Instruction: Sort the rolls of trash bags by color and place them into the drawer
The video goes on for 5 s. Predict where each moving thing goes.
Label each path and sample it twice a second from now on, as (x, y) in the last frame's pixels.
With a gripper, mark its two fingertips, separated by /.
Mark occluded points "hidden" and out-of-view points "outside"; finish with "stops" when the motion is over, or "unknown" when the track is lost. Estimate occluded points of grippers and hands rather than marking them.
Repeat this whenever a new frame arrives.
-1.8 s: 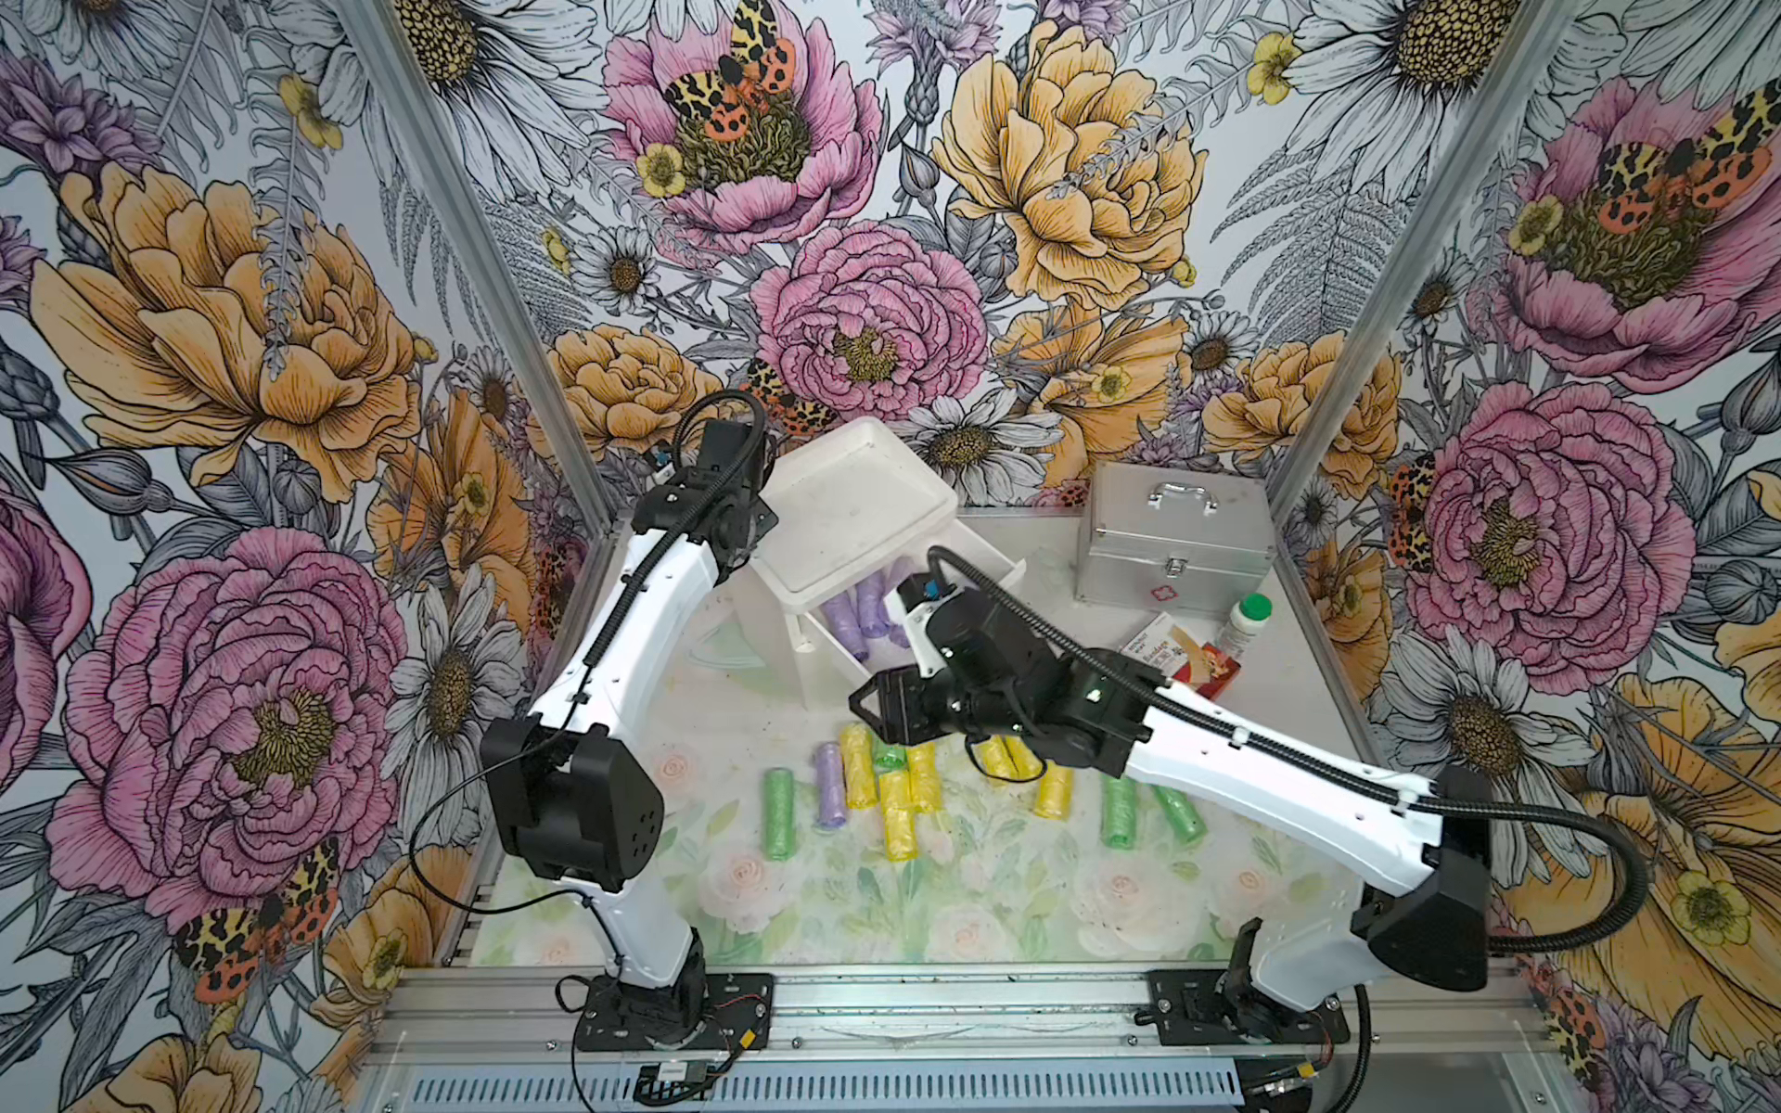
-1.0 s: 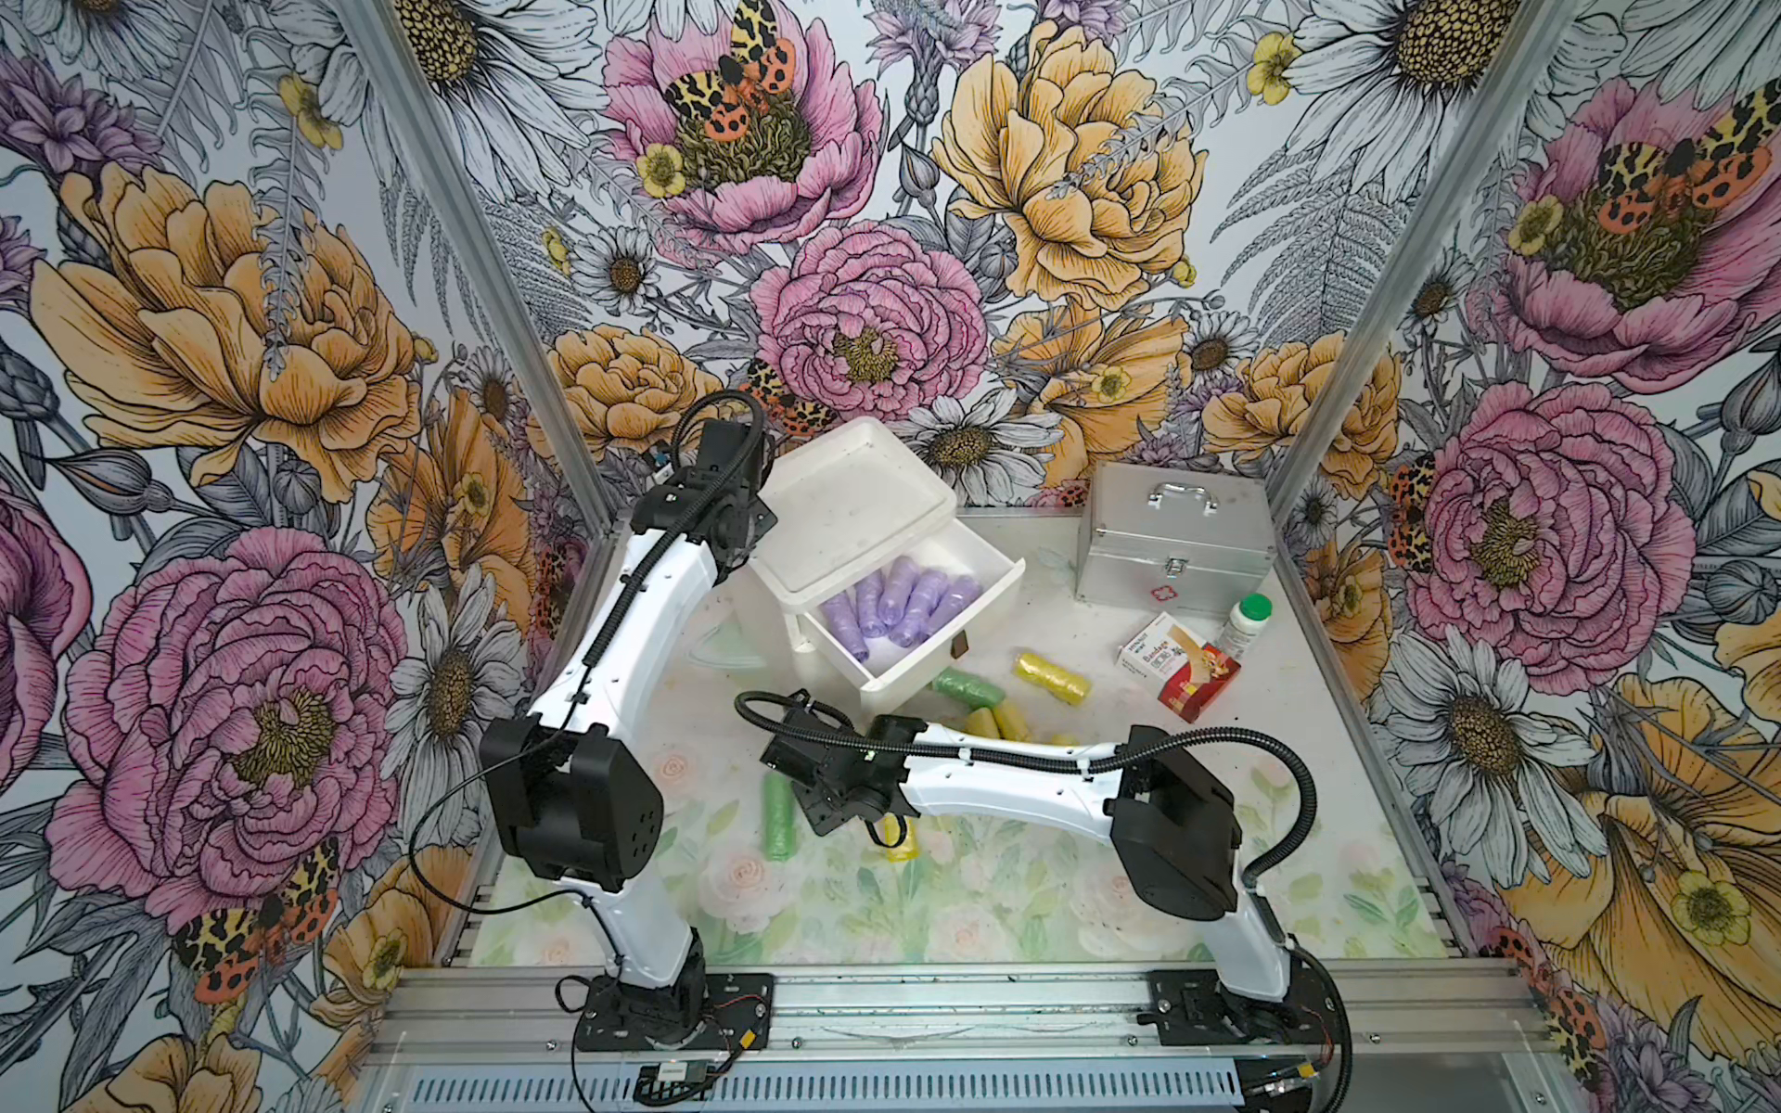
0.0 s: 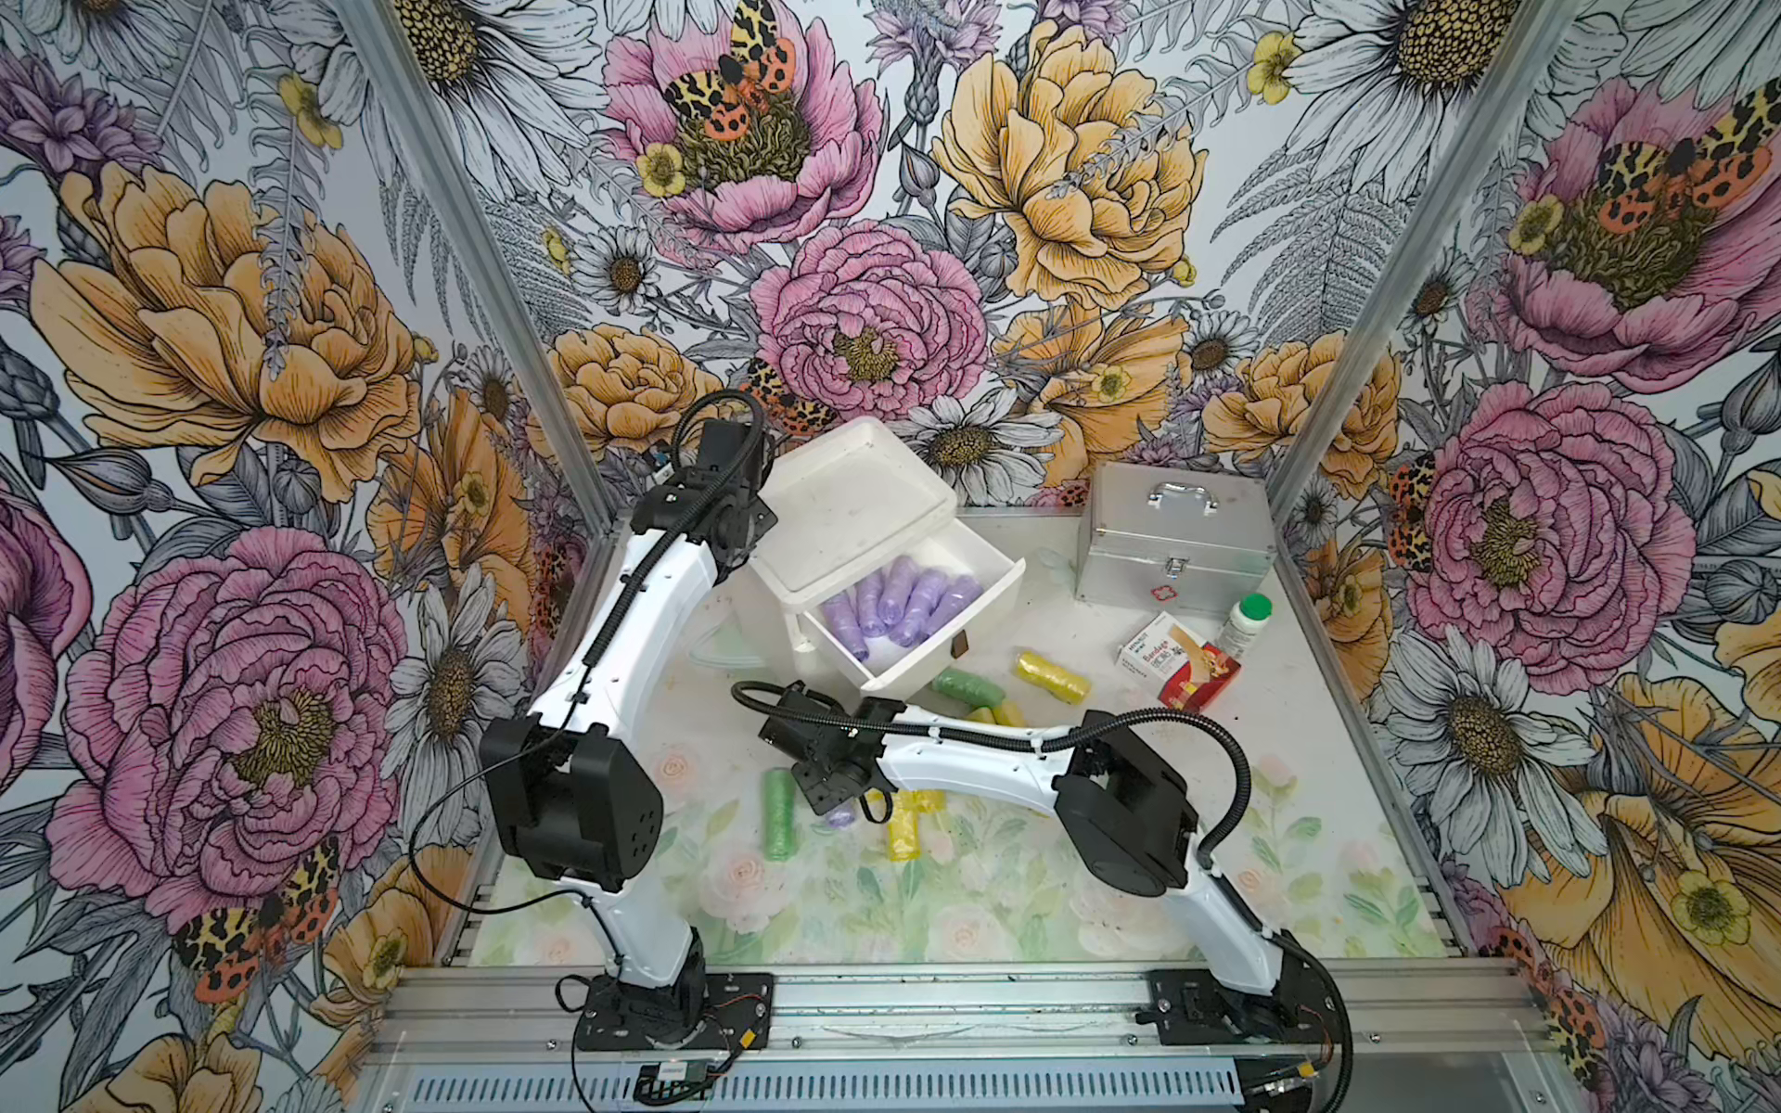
purple trash bag roll: (835, 785) (875, 717) (915, 649) (954, 582) (934, 582) (930, 579) (928, 588) stops
right gripper: (815, 796)/(846, 793) (857, 715)/(885, 720) (899, 634)/(924, 646) (941, 554)/(963, 573) (920, 551)/(944, 564) (918, 538)/(943, 551) (915, 556)/(938, 569) (913, 563)/(933, 574) (886, 558)/(907, 569) (871, 568)/(892, 580) (887, 577)/(906, 589)

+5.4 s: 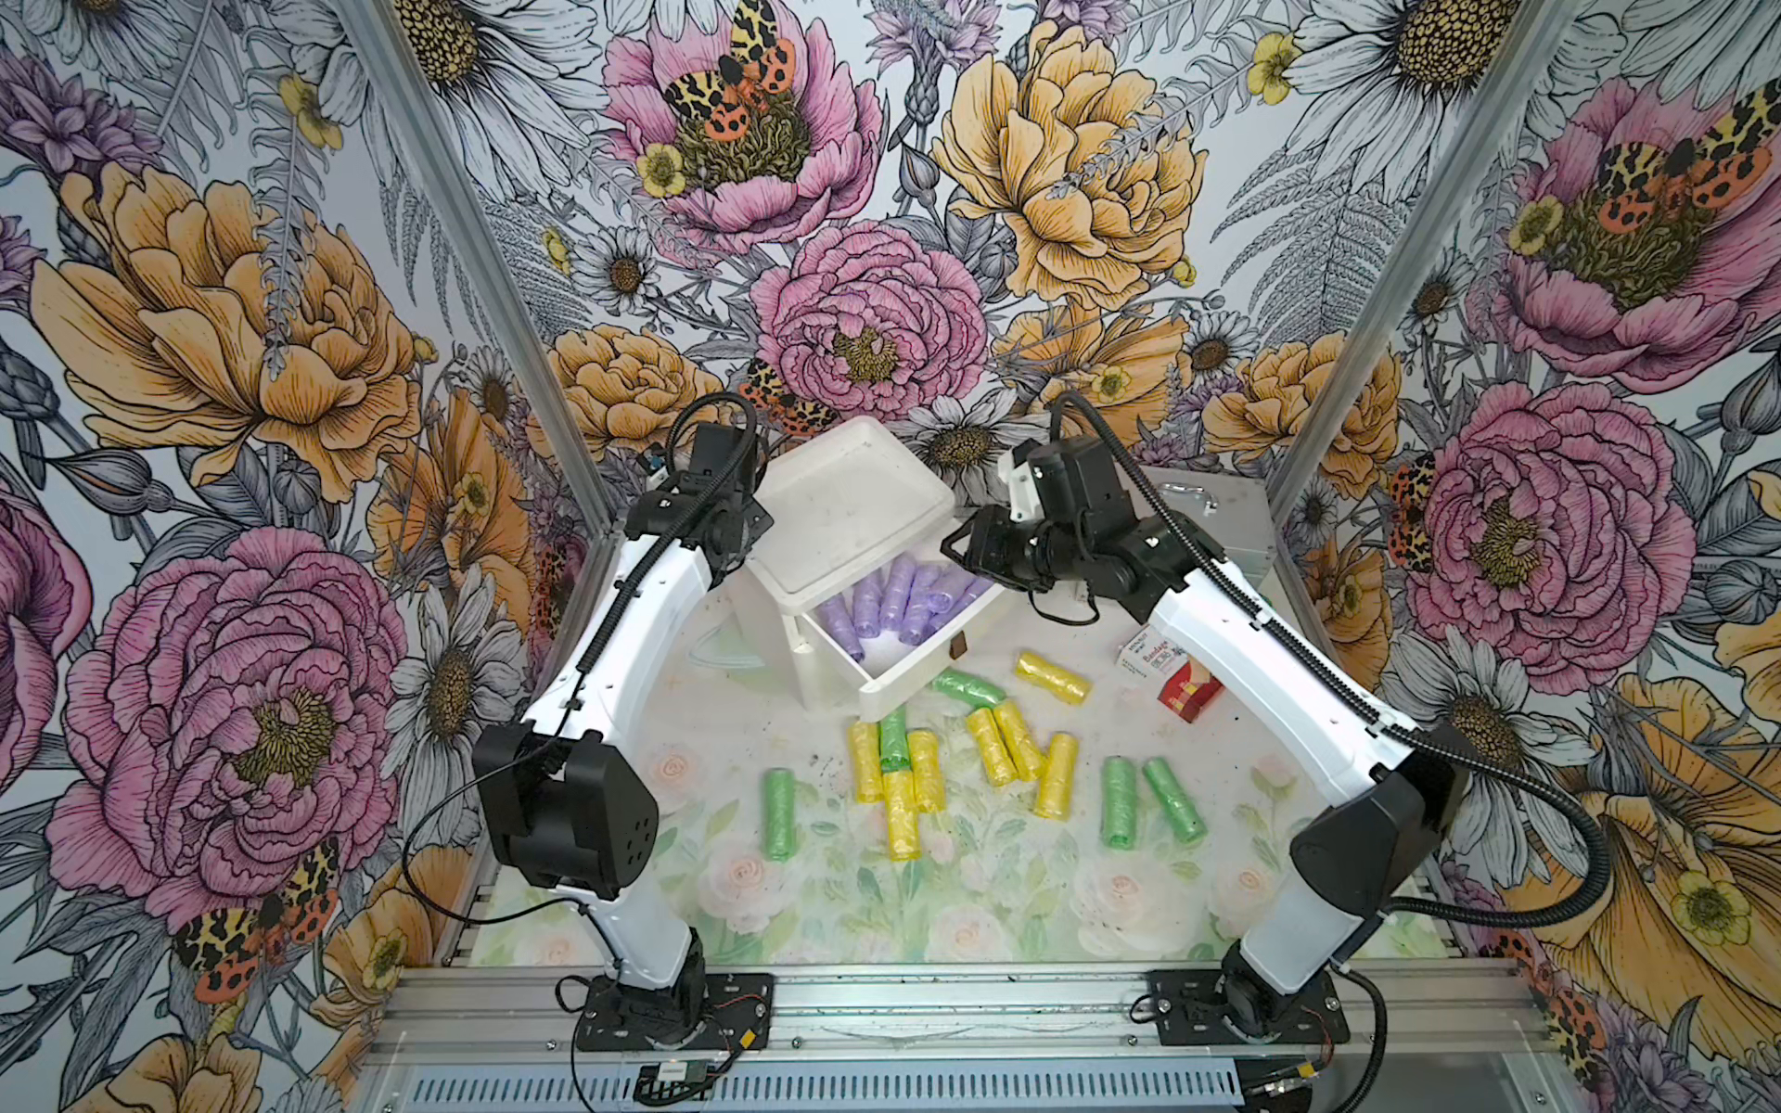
purple trash bag roll: (924, 601) (924, 601) (921, 598) (885, 568) hidden hidden hidden hidden hidden hidden hidden
white drawer with brown tab: (913, 604) (913, 604) (907, 601) (868, 565) (853, 549) stops
white drawer with brown tab: (851, 584) (851, 584) (851, 584) (851, 584) (851, 584) (851, 584) (851, 584) (851, 584) (851, 584) (858, 591) (877, 613)
right gripper: (941, 545)/(957, 562) (988, 654)/(1005, 668) (960, 634)/(974, 646) (907, 593)/(921, 607) (894, 577)/(908, 589) (889, 588)/(901, 602) (886, 609)/(895, 625) (882, 616)/(890, 631) (883, 614)/(889, 625) (896, 621)/(899, 629) (921, 647)/(924, 655)

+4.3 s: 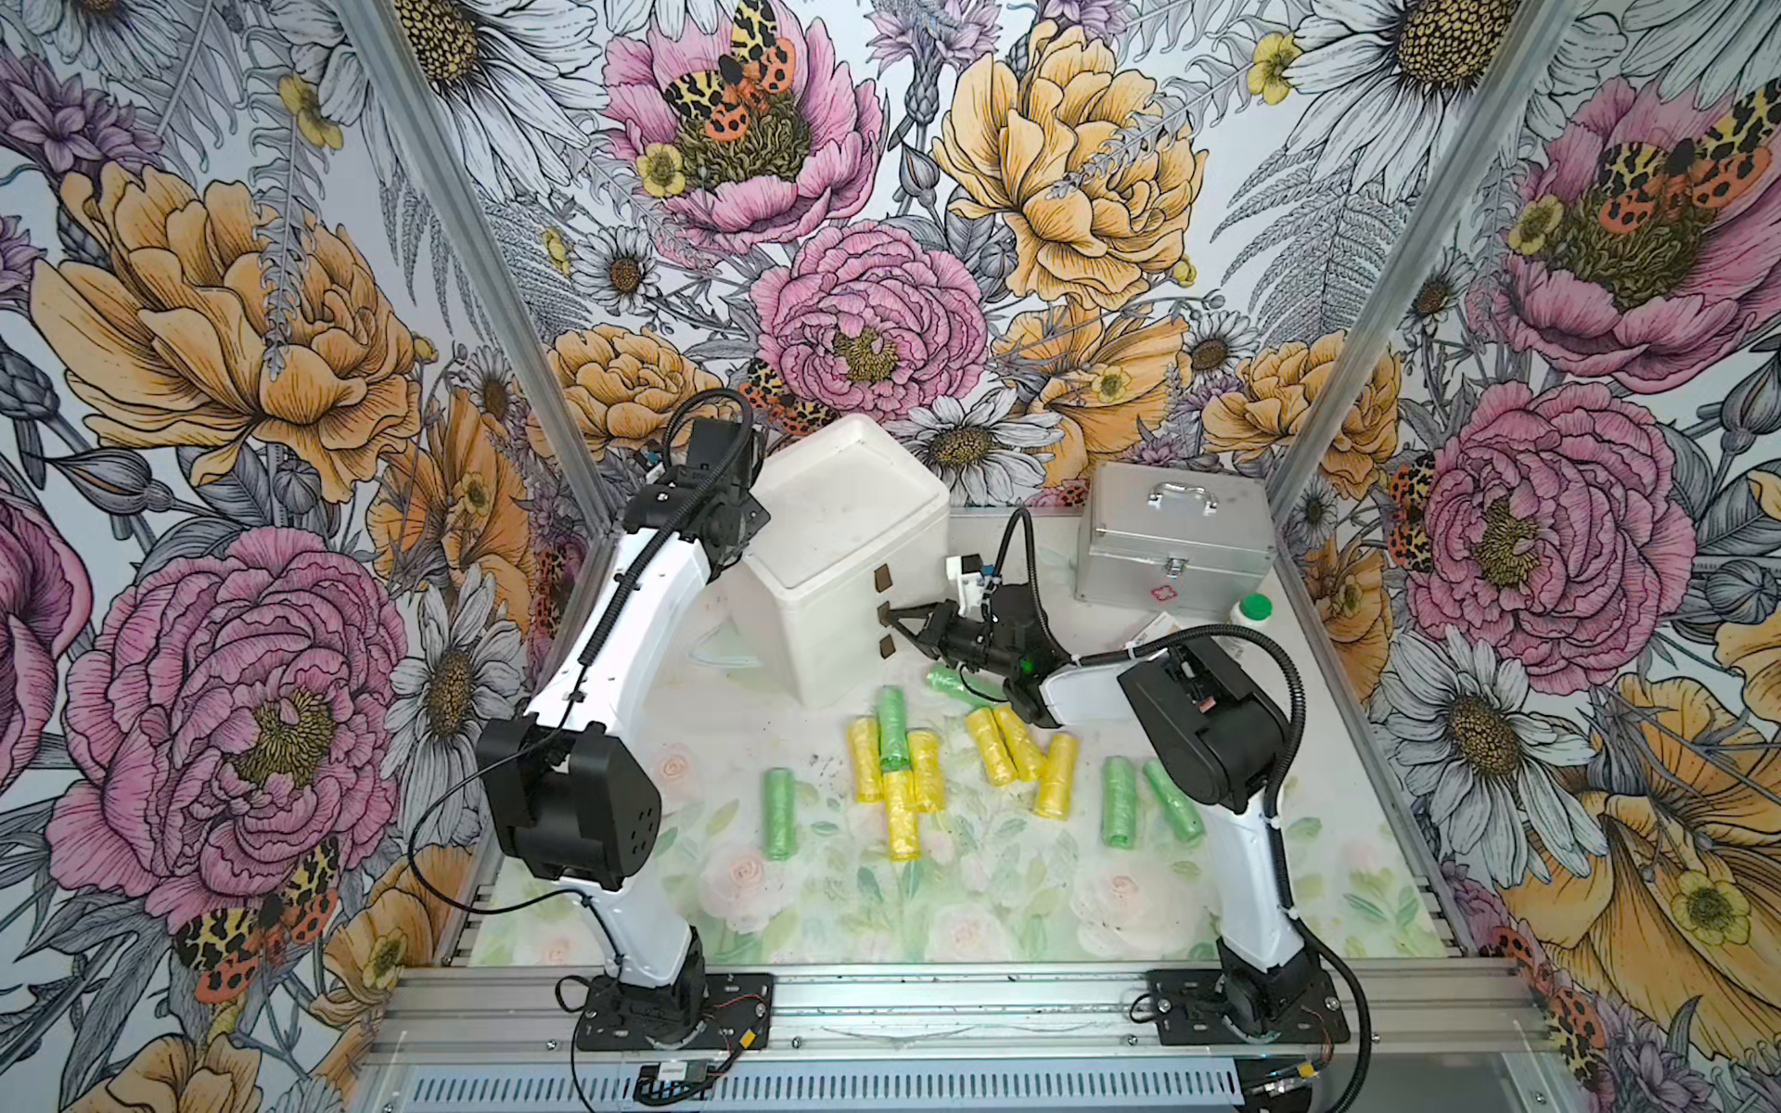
yellow trash bag roll: (1055, 774) (1055, 774) (1055, 774) (1055, 774) (1055, 774) (1055, 774) (1055, 774) (1059, 776) (1071, 769) (1064, 699) (1000, 599)
white drawer with brown tab: (851, 584) (871, 606) (890, 627) (903, 641) (904, 643) (900, 633) stops
right gripper: (888, 612)/(890, 620) (913, 638)/(916, 647) (938, 665)/(941, 673) (955, 678)/(958, 686) (989, 686)/(1001, 707) (1023, 719)/(1039, 739) (1041, 745)/(1063, 760) (1048, 763)/(1075, 772) (1060, 754)/(1085, 763) (1056, 675)/(1081, 688) (992, 576)/(1017, 590)

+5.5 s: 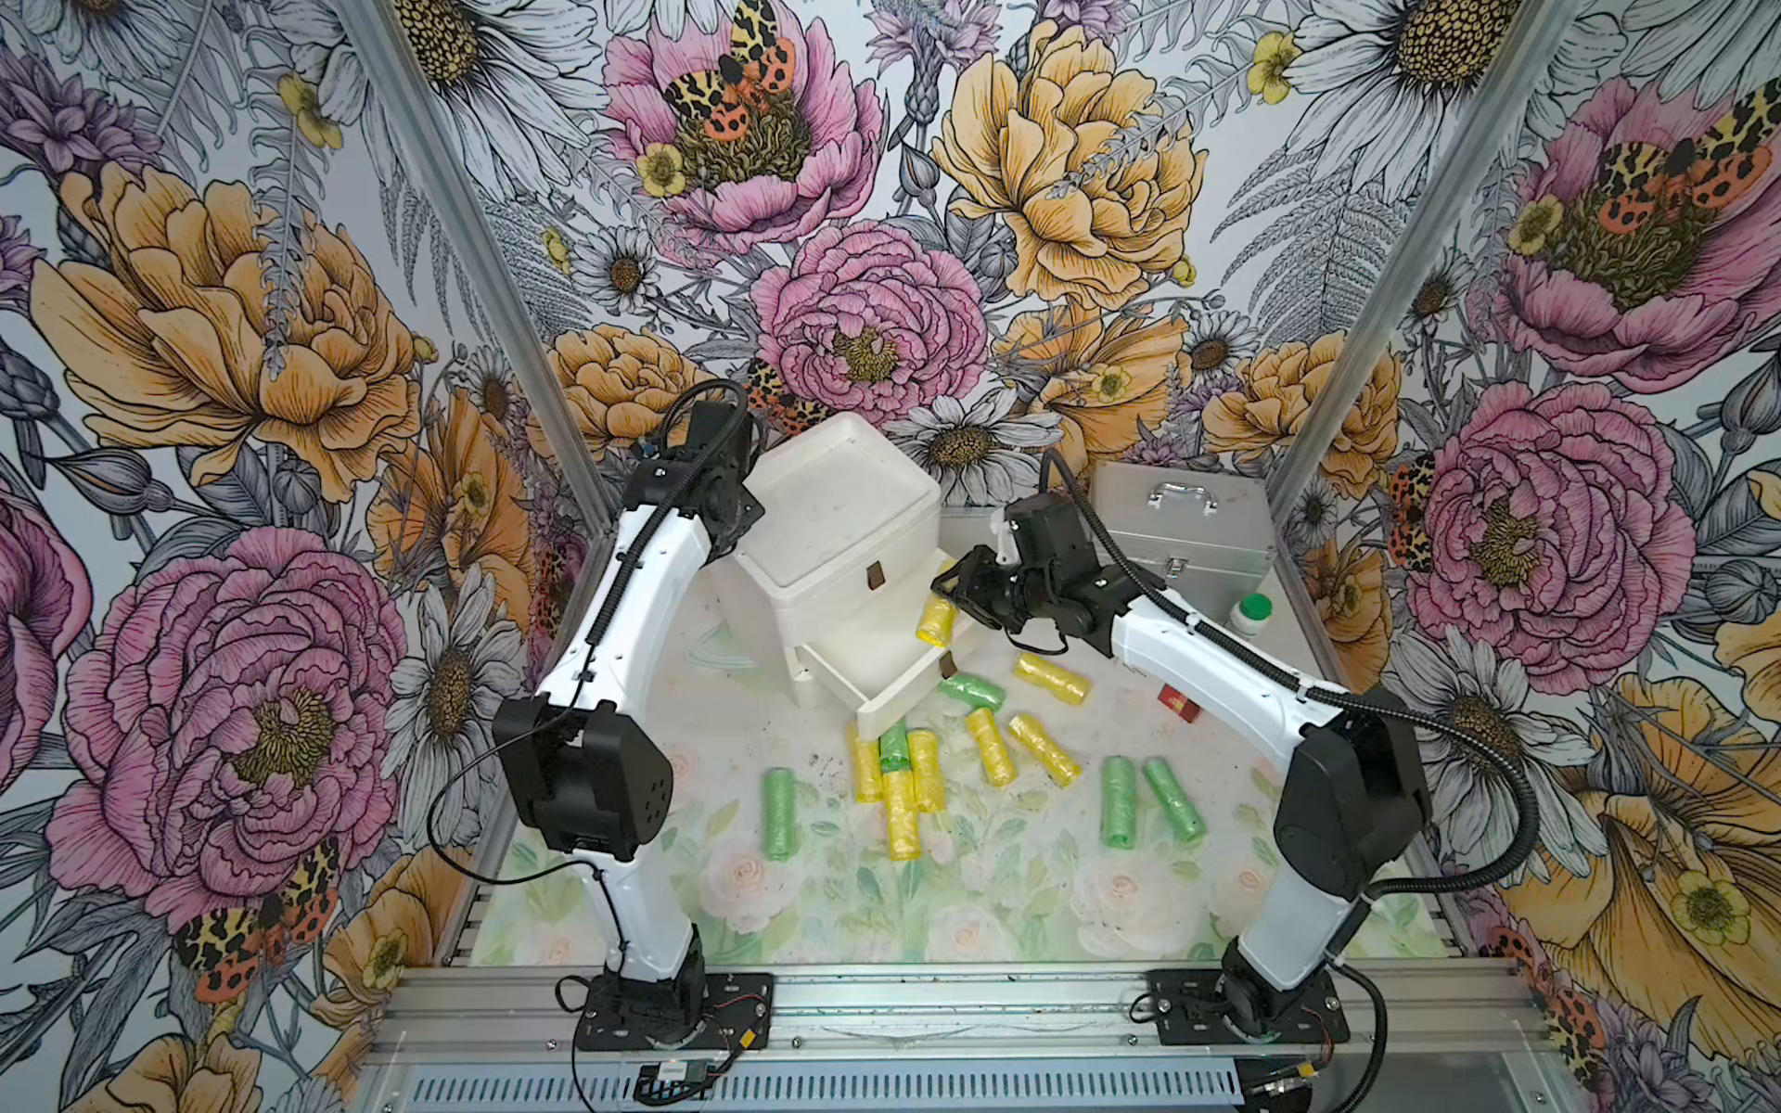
yellow trash bag roll: (943, 607) (900, 619) (874, 629) stops
right gripper: (932, 582)/(957, 598) (892, 594)/(917, 612) (877, 596)/(901, 616) (901, 584)/(921, 605) (947, 589)/(965, 611) (966, 614)/(980, 635) (956, 644)/(967, 664) (949, 666)/(958, 686) (951, 659)/(959, 678) stops

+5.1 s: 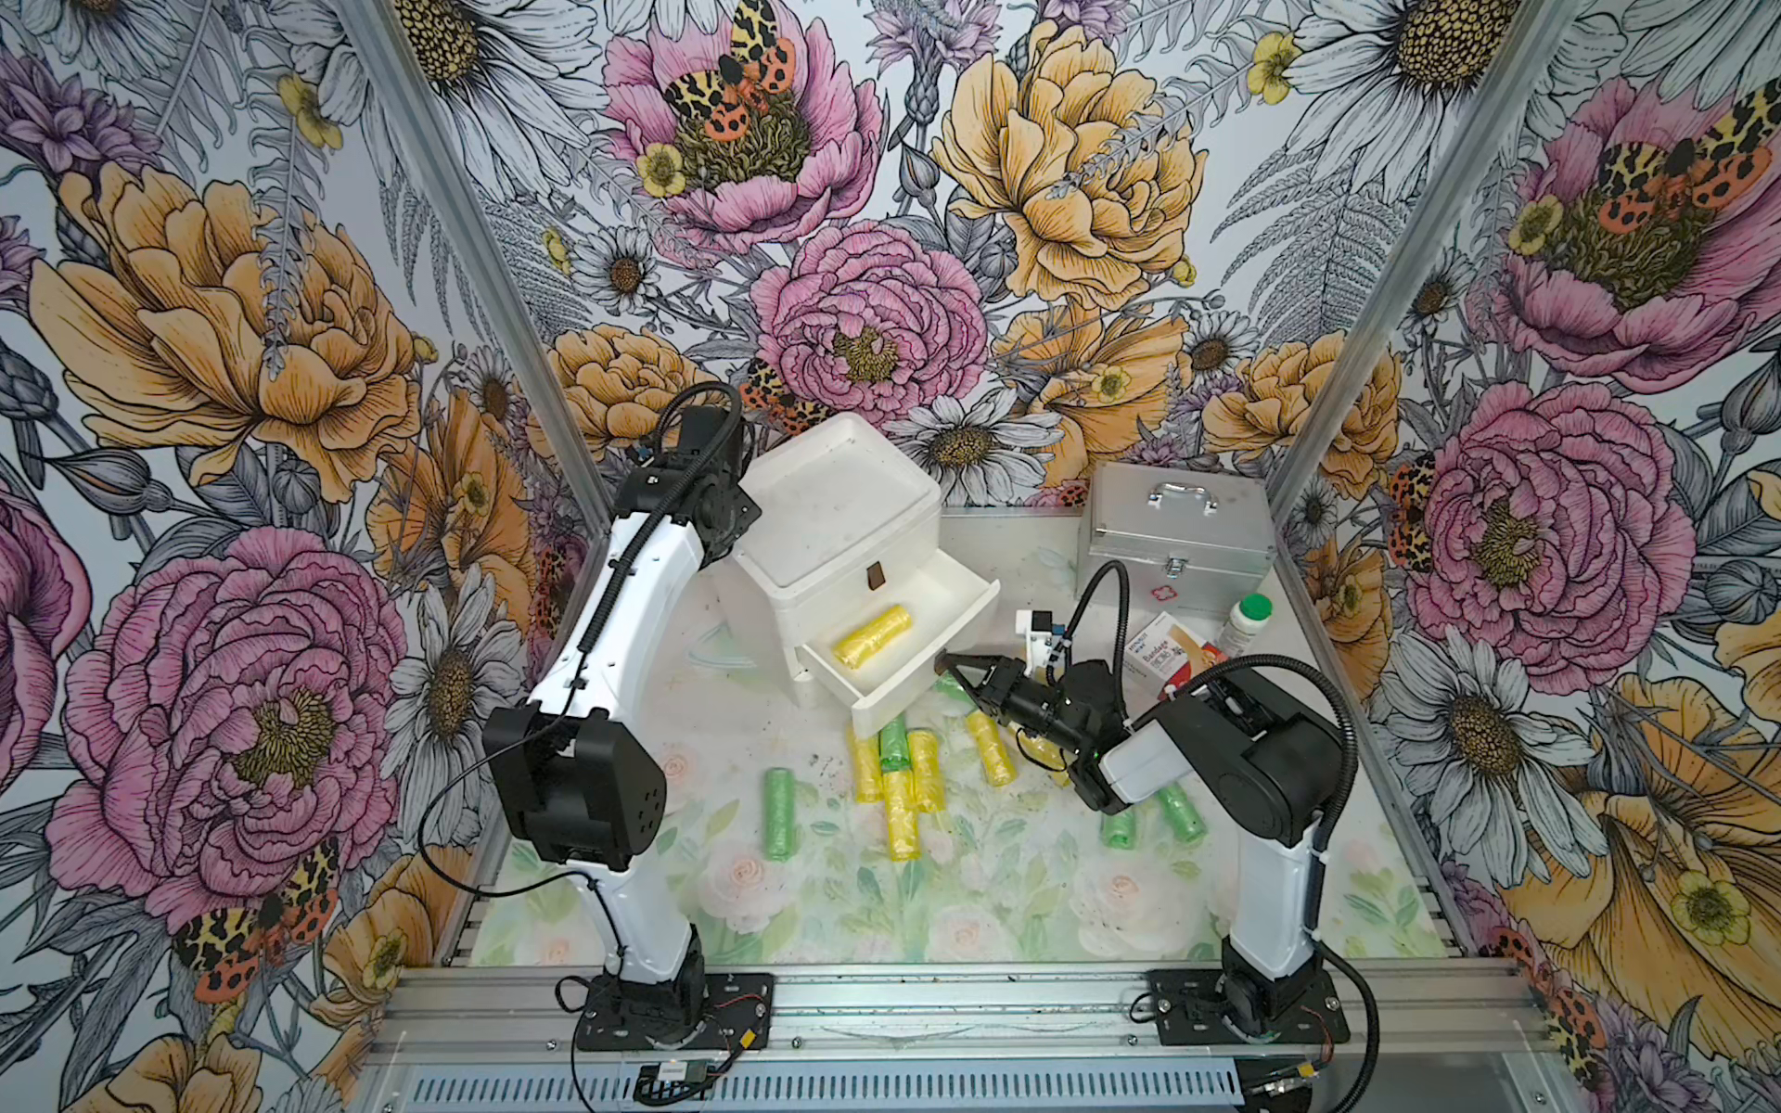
right gripper: (943, 657)/(949, 668) (949, 673)/(954, 684) (960, 693)/(966, 704) (938, 668)/(944, 682) (932, 660)/(938, 674) (930, 659)/(933, 669) (937, 665)/(939, 673) (946, 673)/(949, 679) (957, 687)/(960, 692) stops

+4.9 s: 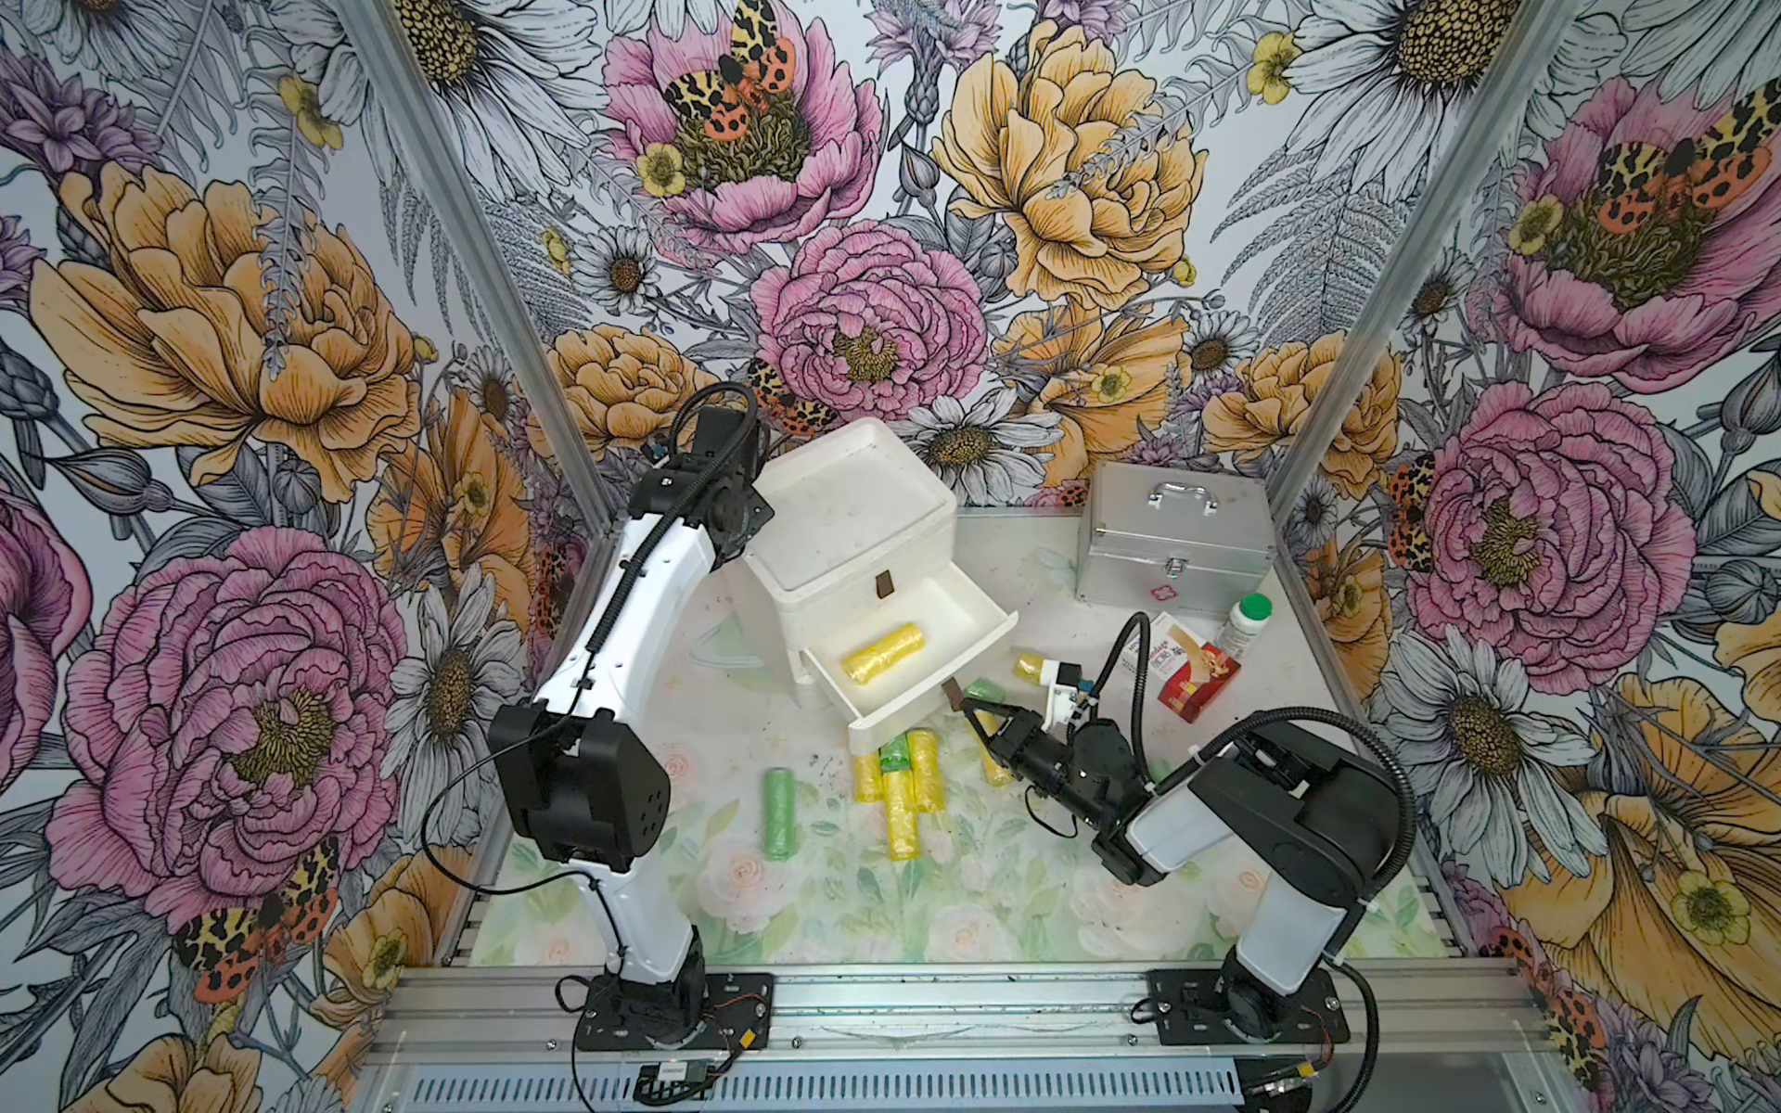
yellow trash bag roll: hidden hidden hidden (1043, 746) (1043, 746) (1043, 746) (1043, 746) (1043, 746) (1043, 746) (1045, 744) (1028, 658)
right gripper: (960, 696)/(963, 704) (974, 698)/(977, 707) (982, 701)/(991, 715) (1010, 693)/(1019, 712) (1018, 693)/(1026, 712) (1019, 695)/(1029, 715) (1038, 651)/(1058, 684) (1052, 718)/(1066, 743) (1030, 735)/(1049, 762) (1033, 735)/(1055, 755) (1017, 660)/(1041, 672)

